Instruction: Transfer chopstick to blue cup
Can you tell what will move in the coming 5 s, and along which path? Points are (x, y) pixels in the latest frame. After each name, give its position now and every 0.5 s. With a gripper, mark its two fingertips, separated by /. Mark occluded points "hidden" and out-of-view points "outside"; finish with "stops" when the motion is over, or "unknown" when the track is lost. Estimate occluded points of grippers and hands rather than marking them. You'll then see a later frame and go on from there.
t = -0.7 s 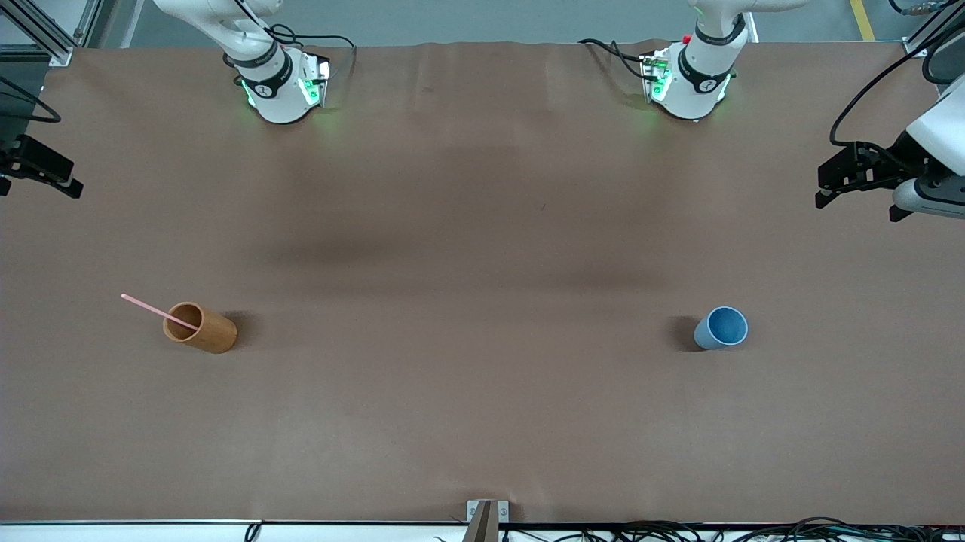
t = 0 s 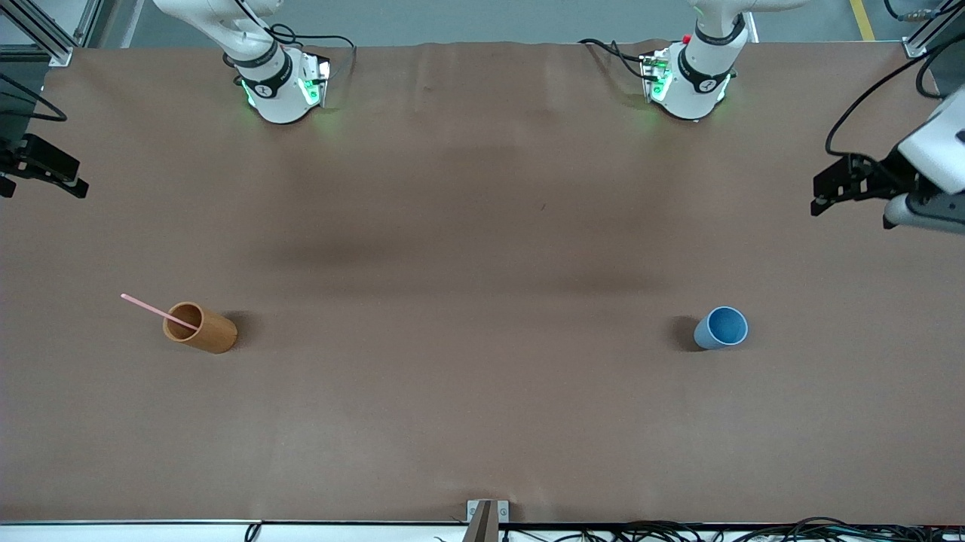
pink chopstick: (172, 318) (172, 318) (172, 318) (172, 318) (172, 318) (172, 318) (168, 317) (155, 314) (141, 311) (121, 303) (117, 285)
blue cup: (721, 328) (721, 328) (721, 328) (721, 328) (694, 323) (606, 305) (537, 293) (519, 296) (502, 299) (488, 301) (488, 301)
robot's left gripper: (816, 212)/(882, 224) (786, 305)/(837, 311) (731, 327)/(774, 331) (723, 331)/(749, 334) (735, 334)/(737, 334) (669, 321)/(672, 321) (532, 282)/(534, 282) (500, 290)/(502, 289) (503, 296)/(505, 295) (496, 304)/(515, 297) (573, 289)/(623, 277)
robot's right gripper: (15, 191)/(82, 192) (10, 191)/(77, 193) (20, 247)/(68, 250) (66, 290)/(97, 293) (98, 298)/(120, 299) (117, 296)/(132, 297) (129, 300)/(135, 300) (131, 301)/(133, 301) (121, 302)/(124, 302) (61, 277)/(64, 277) (56, 261)/(61, 261)

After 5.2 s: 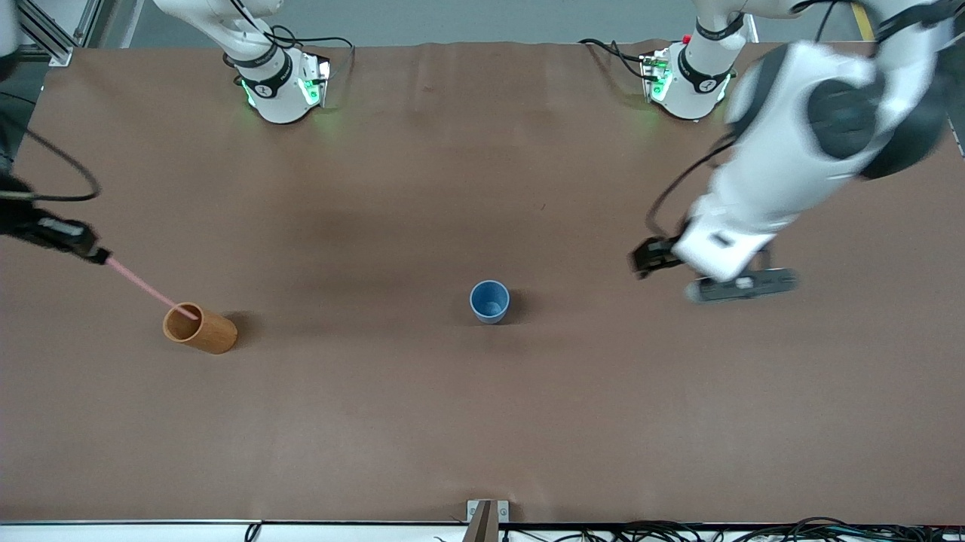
pink chopstick: (146, 285) (304, 247) (445, 252) (485, 262) (487, 264) (494, 271) stops
robot's left gripper: (641, 273)/(695, 267) (784, 208)/(848, 222) (798, 171)/(864, 185) (806, 182)/(873, 195) (813, 185)/(879, 197) (809, 188)/(875, 201) (807, 190)/(873, 202) (809, 191)/(875, 203) (808, 193)/(873, 206) (808, 193)/(873, 205) (798, 191)/(864, 205)
robot's right gripper: (98, 258)/(103, 259) (283, 213)/(289, 214) (432, 218)/(438, 218) (478, 235)/(483, 235) (481, 239)/(486, 239) (491, 257)/(497, 257) (482, 263)/(503, 262) (451, 274)/(502, 271) (304, 268)/(364, 272) (103, 263)/(165, 274) (22, 208)/(87, 216)

